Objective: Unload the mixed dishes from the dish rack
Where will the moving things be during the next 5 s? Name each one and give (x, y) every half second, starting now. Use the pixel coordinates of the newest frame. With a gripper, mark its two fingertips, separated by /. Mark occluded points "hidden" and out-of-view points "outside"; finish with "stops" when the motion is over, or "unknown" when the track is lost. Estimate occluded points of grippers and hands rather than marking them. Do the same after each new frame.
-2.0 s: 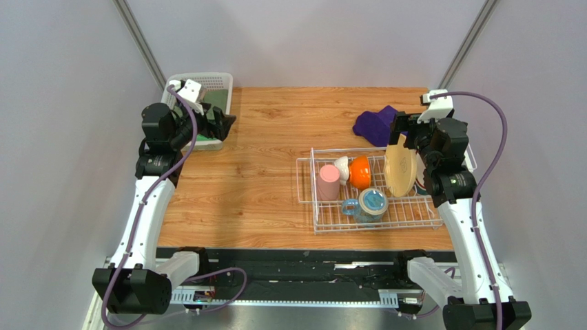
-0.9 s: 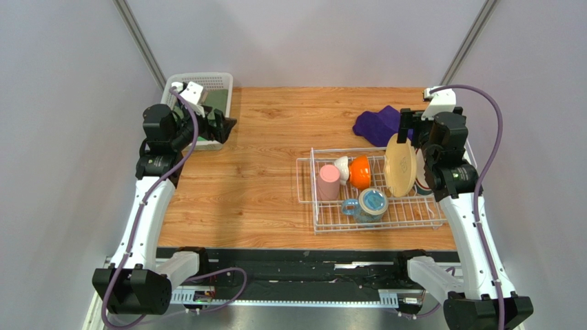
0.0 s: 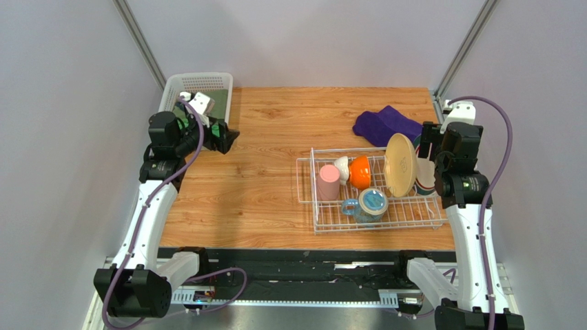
white plate with green and red rim: (425, 165) (425, 165) (425, 164) (425, 163) (426, 160) (430, 151) (433, 132) (410, 110) (352, 123) (328, 140) (322, 145)
robot's left gripper: (216, 120)/(237, 131) (217, 123)/(238, 135) (217, 126)/(238, 138) (217, 126)/(238, 138) (217, 126)/(238, 138) (217, 126)/(238, 138) (222, 125)/(242, 138) (247, 112)/(261, 129) (279, 115)/(288, 136) (290, 117)/(298, 138) (301, 134)/(302, 138)
robot's right gripper: (431, 143)/(461, 146) (429, 155)/(455, 157) (432, 154)/(452, 155) (438, 154)/(447, 154) (438, 151)/(441, 151) (447, 139)/(450, 139) (460, 114)/(462, 114) (435, 91)/(437, 91) (361, 108)/(362, 107) (337, 122)/(338, 121) (330, 128)/(331, 126)

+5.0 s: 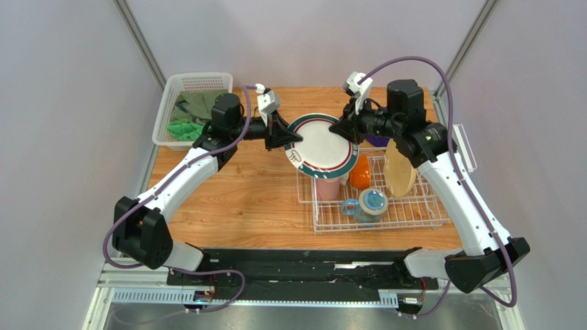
white plate with green and red rim: (321, 145) (319, 144) (312, 127) (297, 105) (299, 110) (297, 118) stops
robot's left gripper: (302, 135)/(302, 137) (301, 140)/(301, 140) (291, 113)/(291, 113) (279, 106)/(279, 106) (283, 111)/(283, 111) (284, 120)/(284, 120) (283, 123)/(284, 122) (281, 125)/(287, 119) (269, 127)/(283, 118) (260, 124)/(276, 117) (256, 120)/(273, 114)
robot's right gripper: (330, 128)/(331, 127) (325, 134)/(335, 121) (338, 135)/(356, 117) (363, 136)/(387, 121) (374, 147)/(397, 133) (374, 153)/(397, 139) (375, 154)/(397, 140) (386, 151)/(410, 139) (397, 151)/(423, 142) (402, 159)/(421, 154) (408, 160)/(412, 159)

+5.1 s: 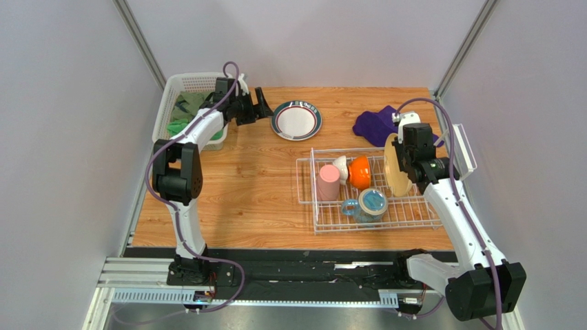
yellow plate: (399, 165) (398, 149) (396, 128) (369, 135) (353, 146) (339, 153) (337, 153) (330, 138) (309, 105) (295, 100) (295, 109)
robot's left gripper: (256, 120)/(273, 115) (256, 119)/(273, 115) (271, 109)/(284, 112) (300, 111)/(303, 130) (314, 128)/(314, 149) (321, 140)/(321, 150) (320, 140)/(320, 142) (314, 131)/(315, 133) (291, 101)/(293, 102) (278, 104)/(280, 103) (280, 117)/(282, 116)
robot's right gripper: (408, 160)/(412, 159) (414, 145)/(419, 144) (412, 121)/(417, 120) (377, 126)/(381, 123) (357, 137)/(360, 134) (348, 142)/(350, 138) (345, 146)/(351, 137) (350, 149)/(367, 131) (360, 146)/(380, 129) (366, 152)/(386, 136) (367, 158)/(387, 142)

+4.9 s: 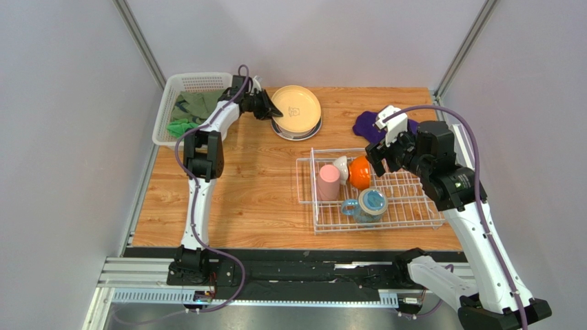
robot's left gripper: (280, 116)/(281, 115) (281, 117)/(282, 116) (279, 118)/(283, 116) (276, 120)/(284, 115) (273, 120)/(283, 114) (271, 118)/(282, 113) (269, 118)/(280, 113) (268, 116)/(280, 112) (261, 106)/(279, 103) (259, 113)/(277, 114) (256, 114)/(275, 117)
robot's right gripper: (367, 157)/(387, 140) (369, 161)/(389, 145) (371, 163)/(391, 147) (371, 164)/(391, 148) (370, 170)/(390, 154) (370, 174)/(388, 158) (369, 176)/(387, 160) (371, 175)/(390, 160) (367, 182)/(385, 167) (362, 183)/(377, 171) (362, 181)/(374, 172)

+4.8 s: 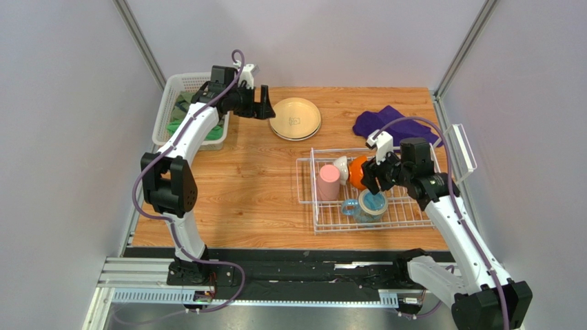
orange bowl with white interior: (360, 172) (360, 172) (360, 172) (360, 171) (360, 167) (367, 161) (373, 156) (369, 150) (350, 151) (333, 151) (324, 148)
robot's left gripper: (256, 113)/(275, 115) (257, 115)/(275, 118) (258, 115)/(276, 118) (259, 115)/(276, 118) (259, 116)/(277, 119) (260, 116)/(277, 119) (260, 112)/(277, 117) (275, 110)/(289, 123) (286, 107)/(301, 121) (297, 118)/(311, 133) (304, 121)/(317, 138)
robot's right gripper: (362, 182)/(375, 171) (360, 182)/(370, 174) (362, 180)/(368, 175) (362, 180)/(364, 177) (363, 179)/(365, 177) (368, 168)/(369, 167) (373, 164)/(373, 164) (368, 161)/(368, 161) (345, 172)/(345, 172) (328, 172)/(328, 172) (324, 168)/(324, 168)

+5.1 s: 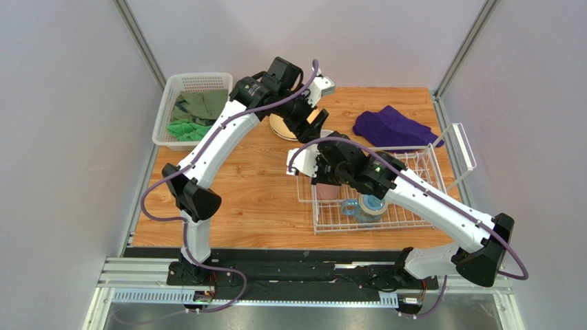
orange bowl with white interior: (323, 147) (323, 146) (323, 145) (320, 142) (306, 135) (273, 125) (273, 140) (276, 145) (280, 149) stops
robot's left gripper: (306, 124)/(319, 141) (310, 133)/(318, 144) (318, 137)/(318, 137) (316, 134)/(316, 134) (300, 127)/(300, 127) (264, 120)/(264, 120) (264, 137)/(264, 137) (268, 143)/(268, 143) (273, 148)/(273, 148) (271, 149)/(275, 150) (268, 149)/(277, 152)
robot's right gripper: (323, 169)/(323, 169) (322, 167)/(322, 167) (318, 166)/(318, 166) (320, 170)/(322, 157) (321, 170)/(329, 145) (344, 155)/(359, 132) (344, 155)/(361, 135) (345, 155)/(362, 135) (352, 157)/(371, 141) (353, 159)/(371, 148) (348, 162)/(360, 156)

